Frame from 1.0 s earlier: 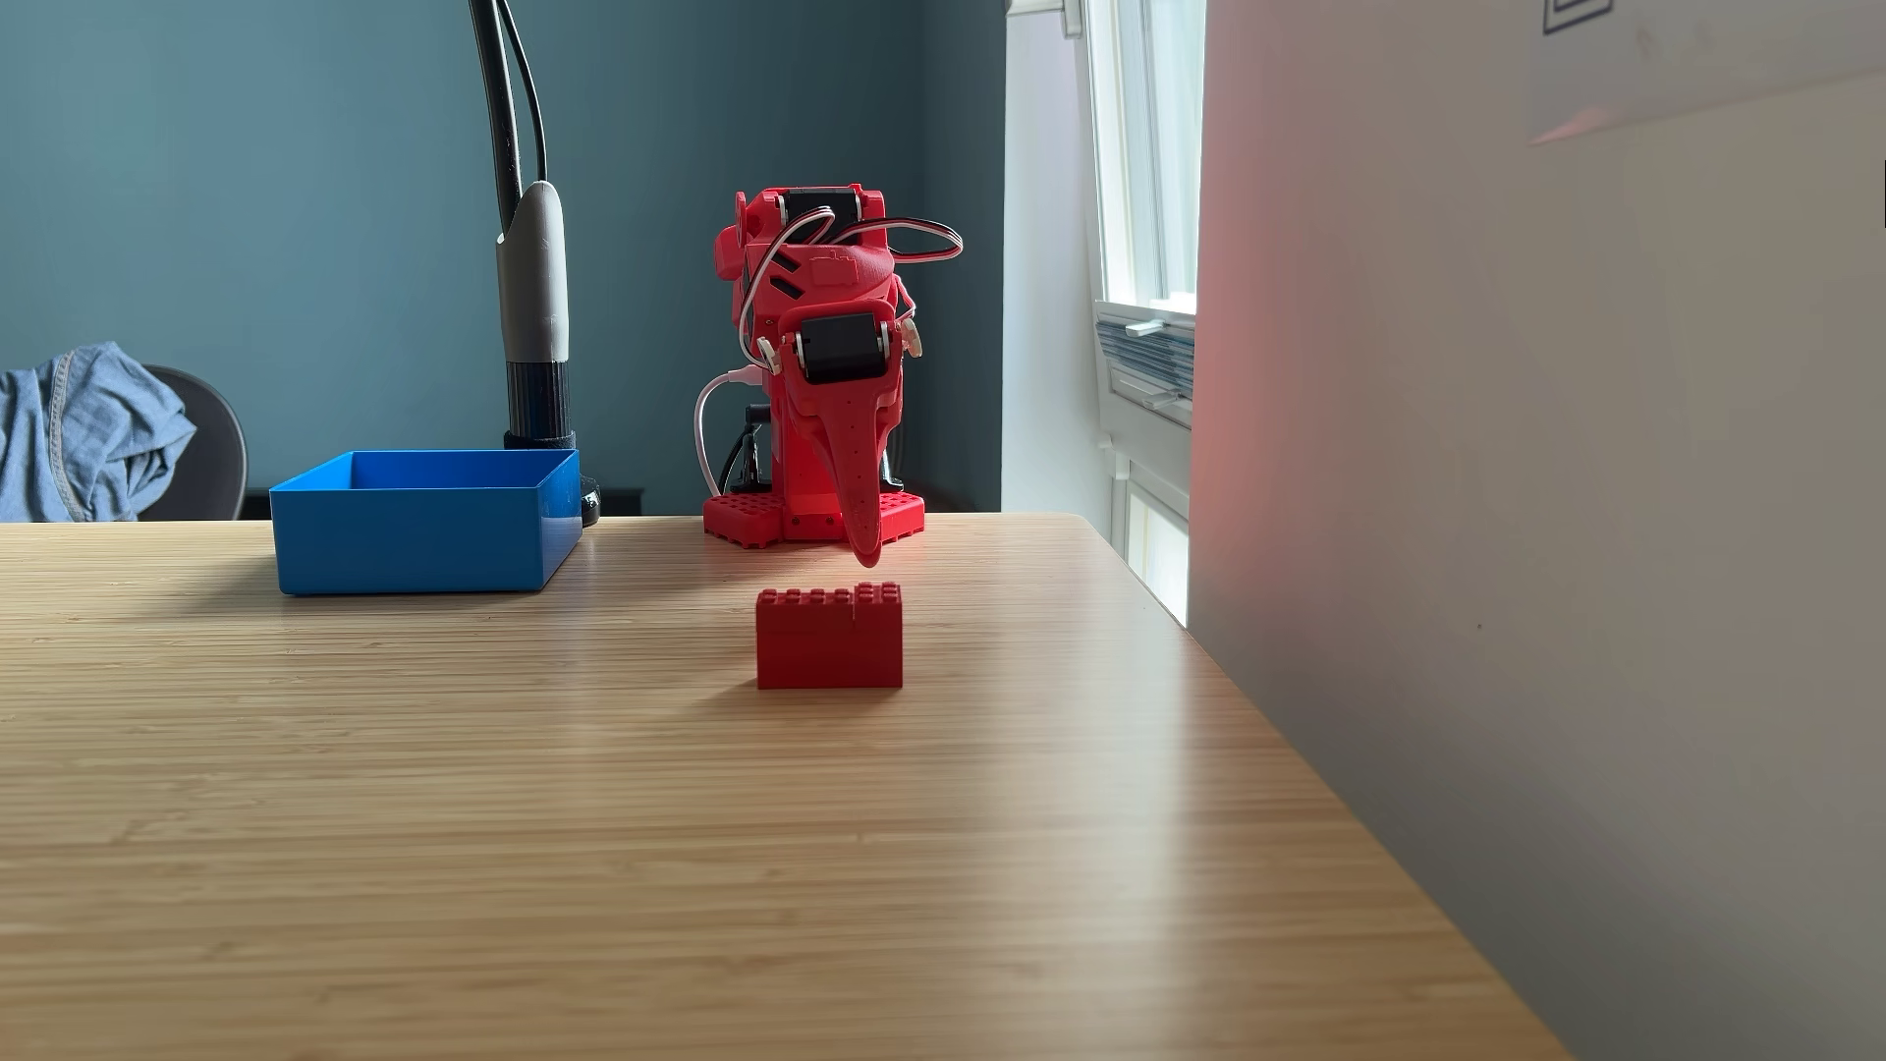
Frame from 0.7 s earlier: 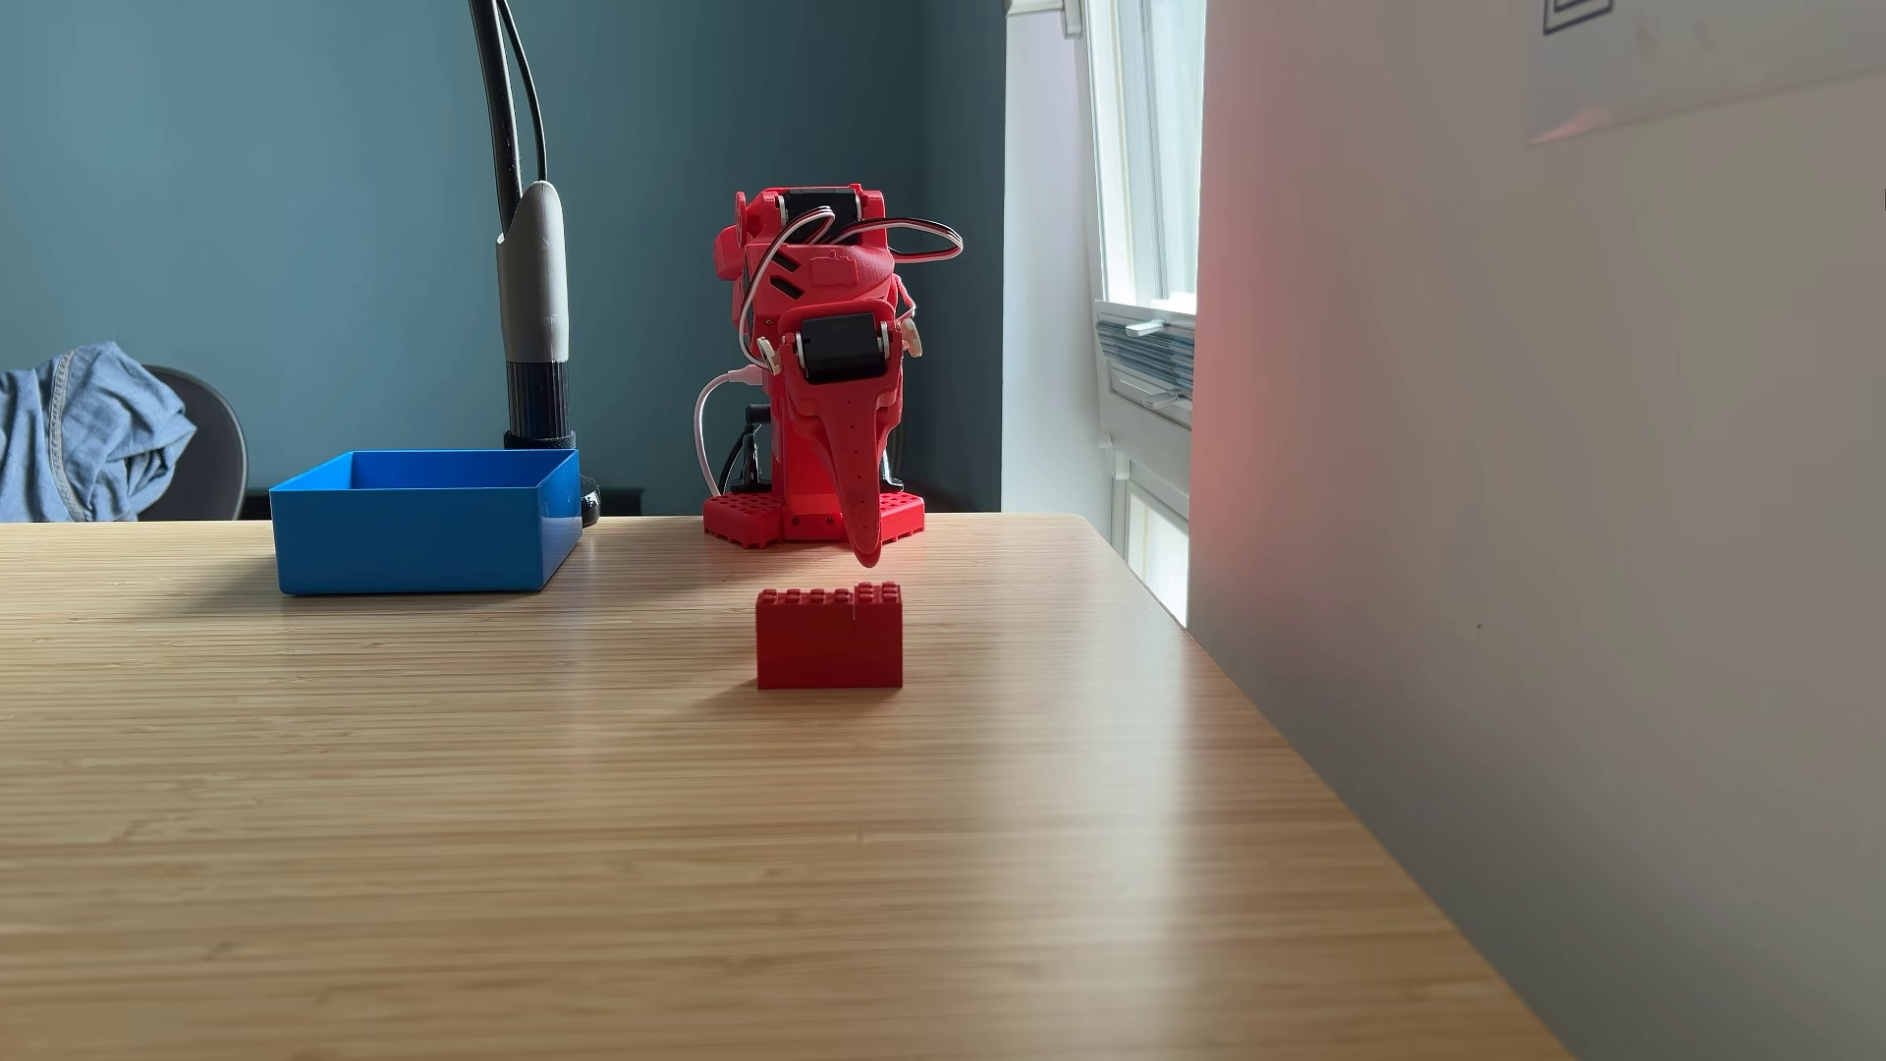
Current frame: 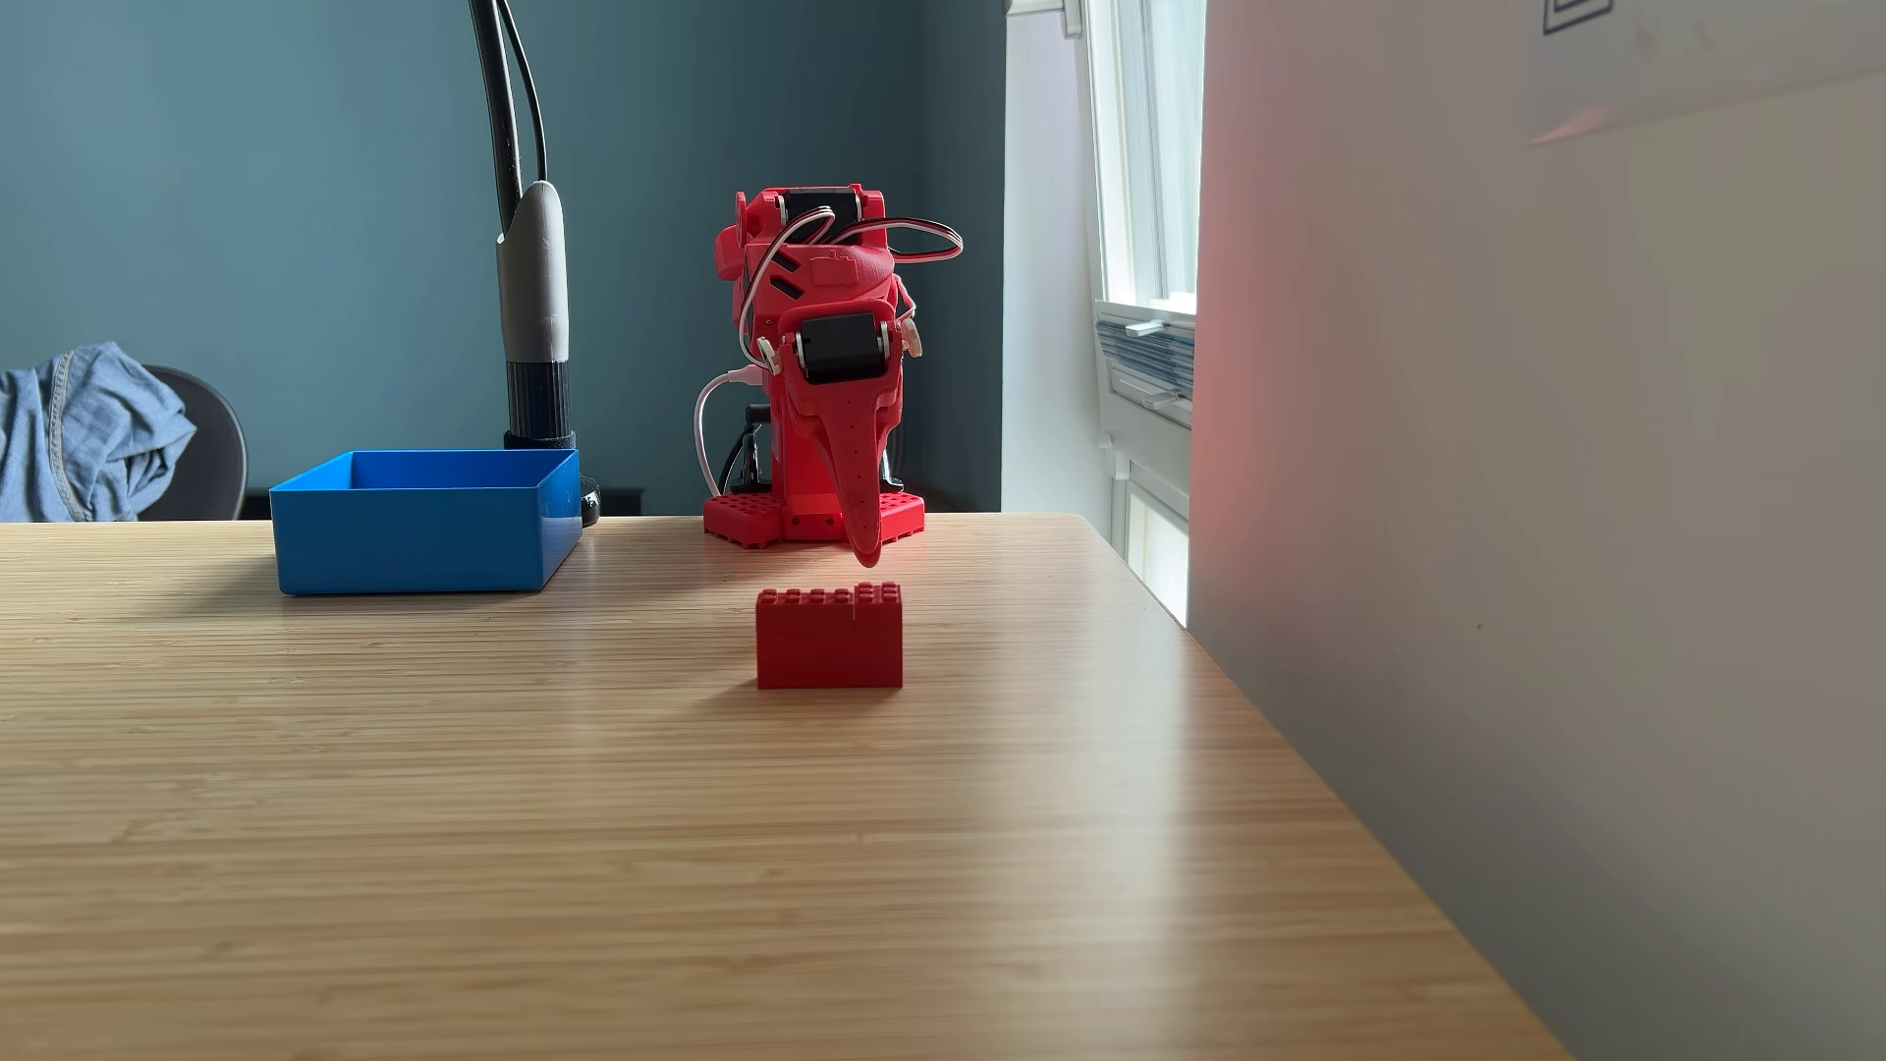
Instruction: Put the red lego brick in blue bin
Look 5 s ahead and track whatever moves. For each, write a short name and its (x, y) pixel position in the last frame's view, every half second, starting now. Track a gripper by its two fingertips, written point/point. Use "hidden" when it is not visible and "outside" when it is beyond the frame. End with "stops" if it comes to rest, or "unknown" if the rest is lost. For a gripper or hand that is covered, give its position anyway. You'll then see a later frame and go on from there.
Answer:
gripper: (864, 589)/(864, 589) (864, 589)/(864, 589) (864, 589)/(864, 589) (864, 589)/(864, 589) (864, 589)/(864, 589) (891, 550)/(888, 543) (893, 461)/(879, 428) (837, 493)/(784, 471) (819, 556)/(761, 571) (819, 628)/(767, 660) (819, 656)/(808, 666)

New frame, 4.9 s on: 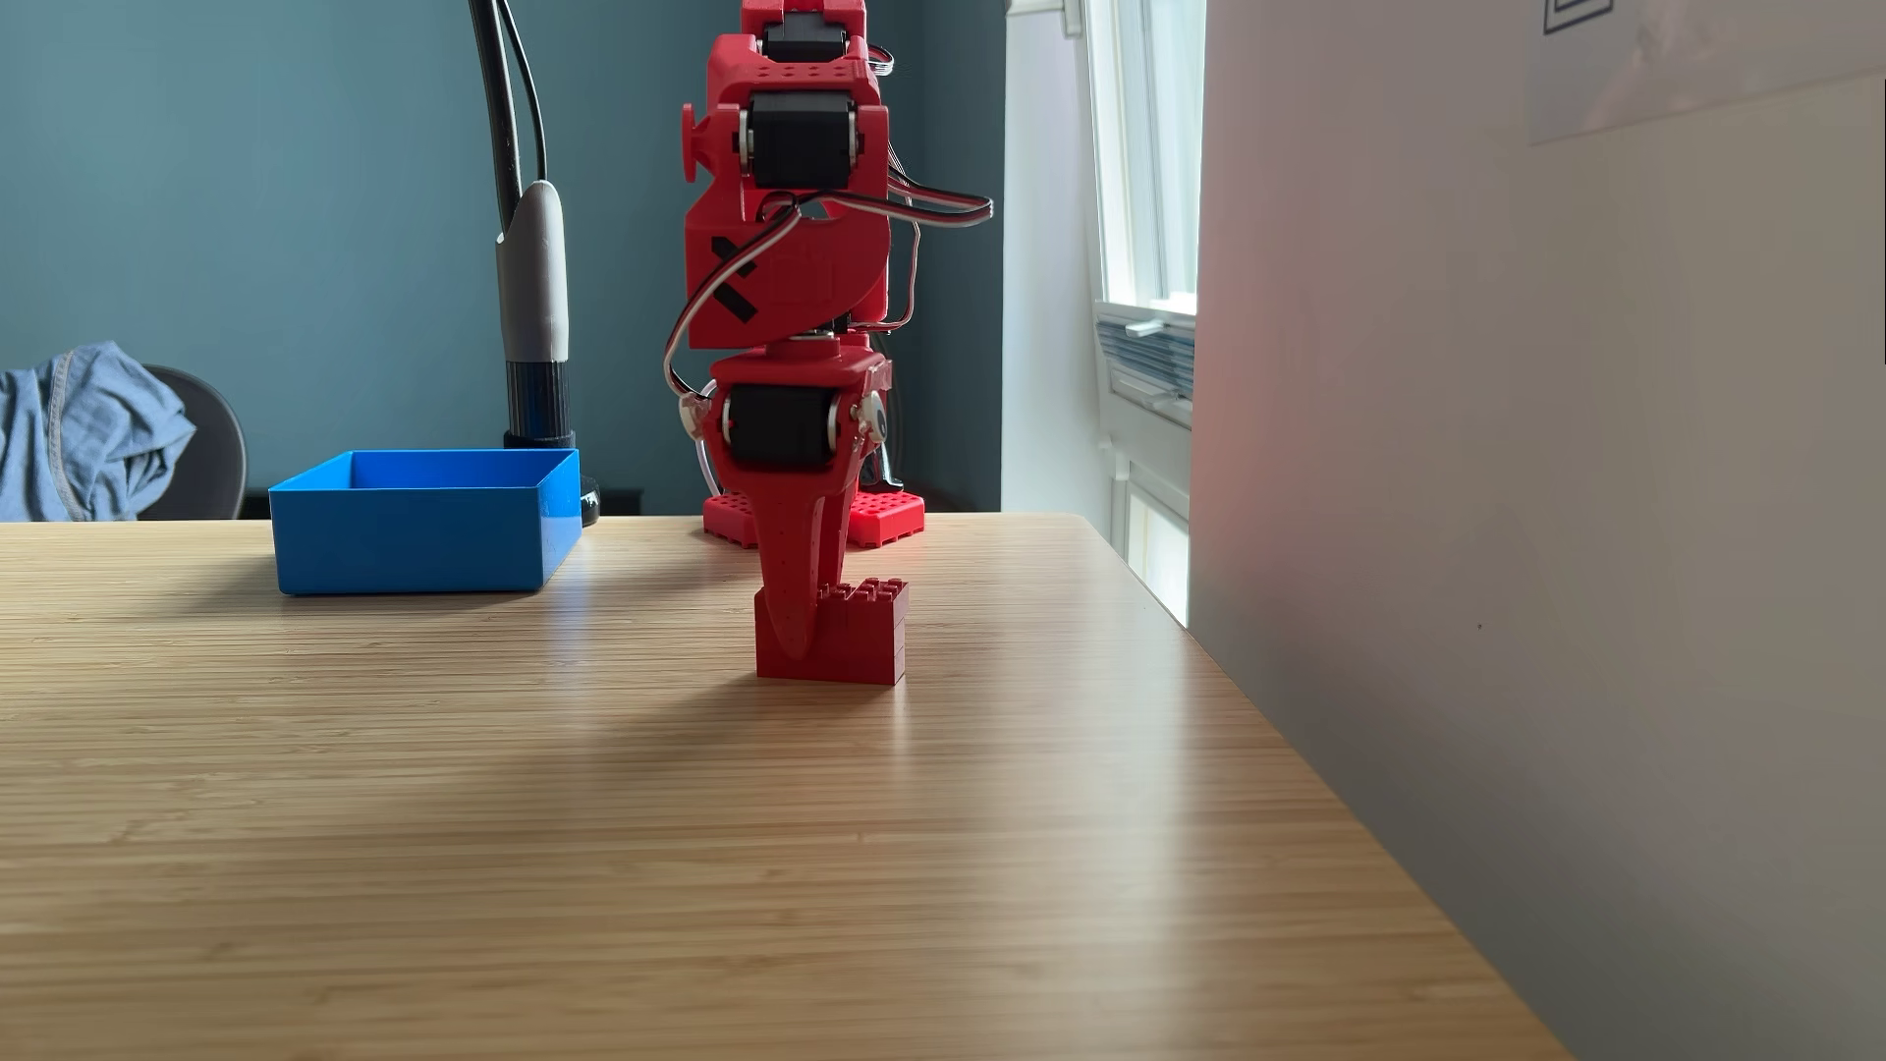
red lego brick: (831, 631) (790, 605) (590, 499) (337, 392) (296, 375) (324, 379) (399, 398) (442, 466) (432, 494) (421, 522) (421, 522)
gripper: (819, 656)/(808, 665) (795, 607)/(781, 615) (580, 519)/(557, 526) (325, 413)/(297, 414) (291, 393)/(265, 394) (319, 408)/(295, 411) (415, 419)/(395, 426) (446, 479)/(427, 485) (436, 537)/(416, 543) (472, 533)/(425, 551) (446, 447)/(404, 461)

